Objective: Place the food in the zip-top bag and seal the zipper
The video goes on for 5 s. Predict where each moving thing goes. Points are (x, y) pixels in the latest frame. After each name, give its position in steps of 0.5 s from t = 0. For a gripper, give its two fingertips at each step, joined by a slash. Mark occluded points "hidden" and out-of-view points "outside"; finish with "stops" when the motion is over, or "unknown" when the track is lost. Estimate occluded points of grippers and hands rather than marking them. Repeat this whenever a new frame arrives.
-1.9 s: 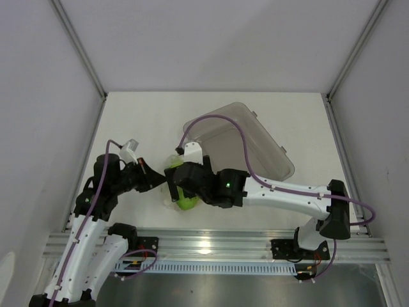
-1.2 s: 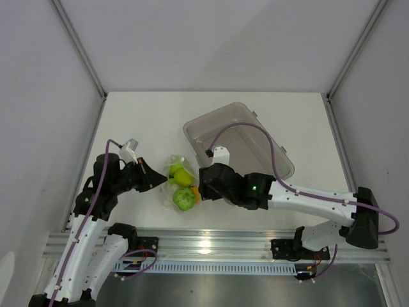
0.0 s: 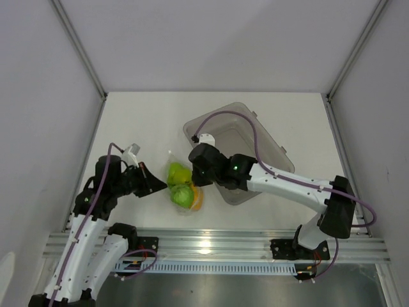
clear zip-top bag of food: (184, 184) (176, 177) (177, 168) (174, 185) (174, 187) (165, 193) (173, 196) (172, 194) (171, 193) (171, 192) (174, 193)
robot's left gripper: (166, 185)/(166, 185) (163, 177)/(163, 177) (160, 175)/(160, 175) (153, 170)/(153, 170) (164, 181)/(164, 181) (167, 176)/(167, 176) (168, 179)/(168, 179) (168, 178)/(168, 178) (169, 179)/(169, 179) (167, 177)/(167, 177) (171, 184)/(171, 184)
robot's right gripper: (193, 178)/(193, 178) (190, 165)/(190, 165) (192, 153)/(192, 153) (186, 163)/(186, 163) (179, 183)/(179, 183) (171, 184)/(172, 184) (176, 182)/(181, 180) (190, 202)/(213, 195) (193, 203)/(204, 202) (182, 194)/(182, 194) (184, 194)/(184, 194)

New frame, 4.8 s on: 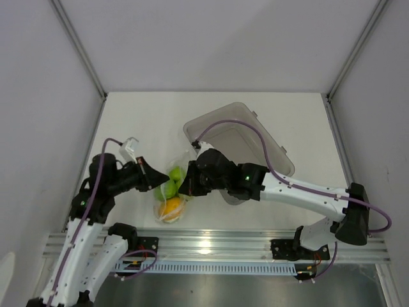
clear zip-top bag of food: (173, 191) (178, 197) (177, 201) (179, 202) (181, 199) (181, 196) (178, 190) (177, 188) (176, 187) stops
robot's left gripper: (169, 177)/(169, 177) (174, 185)/(174, 185) (177, 187)/(177, 187) (177, 189)/(178, 189) (165, 184)/(175, 188) (155, 193)/(167, 198) (156, 197)/(167, 203) (156, 198)/(163, 201) (156, 195)/(166, 199) (159, 195)/(166, 197) (162, 196)/(162, 196)
robot's right gripper: (179, 190)/(179, 190) (180, 196)/(180, 196) (181, 198)/(181, 198) (181, 198)/(181, 198) (183, 196)/(183, 196) (186, 191)/(186, 191) (183, 180)/(183, 180) (182, 176)/(182, 176) (179, 175)/(179, 175) (175, 174)/(175, 174) (170, 172)/(179, 177)

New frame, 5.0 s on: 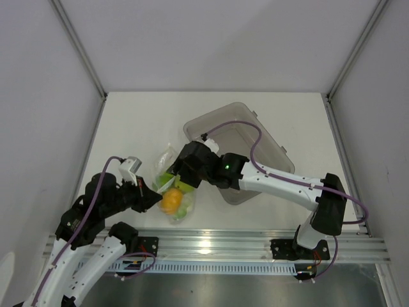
clear zip-top bag of food: (173, 187) (173, 203) (177, 214) (172, 185) (171, 188) (175, 196) (175, 204) stops
robot's left gripper: (162, 196)/(162, 196) (167, 201)/(167, 201) (170, 201)/(170, 201) (169, 182)/(169, 182) (167, 182)/(167, 182) (176, 198)/(176, 198) (175, 210)/(175, 210) (174, 213)/(174, 213) stops
robot's right gripper: (168, 171)/(180, 178) (183, 163)/(205, 163) (210, 175)/(224, 170) (184, 209)/(201, 192) (171, 202)/(190, 183) (200, 152)/(220, 148) (180, 159)/(195, 156) (155, 169)/(169, 165) (157, 167)/(165, 166) (165, 168)/(180, 161) (171, 168)/(184, 158)

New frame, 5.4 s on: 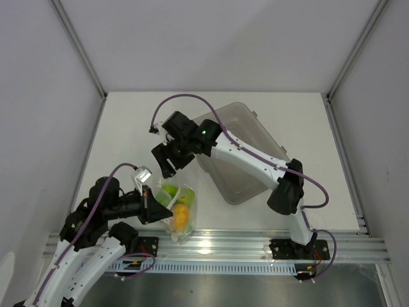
clear zip-top bag of food: (175, 206) (175, 205) (170, 197) (167, 195) (166, 201) (165, 201) (164, 201) (170, 200) (174, 199) stops
robot's left gripper: (172, 213)/(172, 213) (172, 213)/(172, 213) (156, 200)/(156, 200) (137, 196)/(152, 195) (145, 190)/(156, 201) (149, 183)/(161, 184) (151, 187)/(162, 187) (163, 192)/(163, 192) (168, 194)/(168, 194) (171, 189)/(171, 189) (172, 188)/(172, 188)
robot's right gripper: (165, 177)/(176, 167) (170, 177)/(174, 174) (184, 166)/(184, 166) (181, 178)/(181, 178) (180, 177)/(180, 177) (178, 178)/(178, 178) (177, 176)/(177, 176) (179, 178)/(179, 178) (169, 174)/(194, 174) (190, 185)/(213, 181) (194, 180)/(216, 176)

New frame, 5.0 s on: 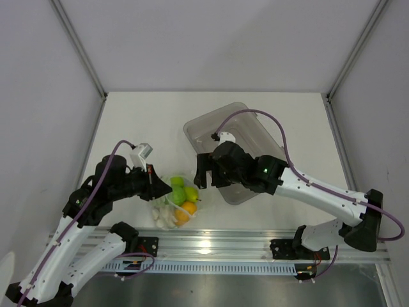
clear zip-top bag of food: (175, 201) (175, 201) (177, 203) (182, 213) (186, 215) (188, 210) (189, 208) (189, 207) (188, 207) (186, 206) (185, 205)
robot's left gripper: (172, 188)/(172, 188) (172, 188)/(172, 188) (175, 191)/(175, 191) (180, 195)/(180, 195) (183, 190)/(186, 191) (168, 179)/(175, 186) (174, 190)/(180, 203) (177, 202)/(182, 214) (180, 206)/(180, 206) (176, 206)/(176, 206) (176, 207)/(176, 207)
robot's right gripper: (195, 181)/(217, 177) (202, 194)/(221, 192) (199, 199)/(199, 199) (181, 222)/(181, 222) (183, 202)/(183, 202) (186, 200)/(186, 200) (183, 195)/(183, 195) (184, 193)/(184, 193) (181, 191)/(190, 194) (202, 178)/(223, 175) (197, 176)/(207, 166)

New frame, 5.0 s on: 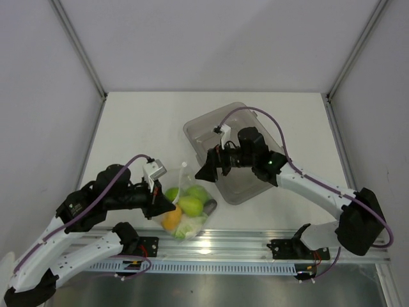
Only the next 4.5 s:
clear zip-top bag of food: (185, 205) (184, 205) (185, 206) (185, 206) (183, 206) (186, 202) (199, 197) (199, 201) (202, 203) (202, 203)
robot's left gripper: (176, 206)/(176, 206) (175, 207)/(175, 207) (177, 206)/(177, 206) (177, 206)/(177, 206) (176, 206)/(176, 206) (159, 193)/(160, 194) (144, 173)/(159, 176) (177, 179)/(183, 188) (194, 179)/(198, 188) (200, 178)/(203, 186)
robot's right gripper: (196, 176)/(206, 166) (189, 170)/(193, 158) (184, 171)/(184, 161) (181, 182)/(179, 173) (179, 178)/(179, 178) (188, 175)/(188, 175) (193, 186)/(193, 186) (192, 194)/(192, 194) (196, 196)/(196, 196) (200, 194)/(200, 194)

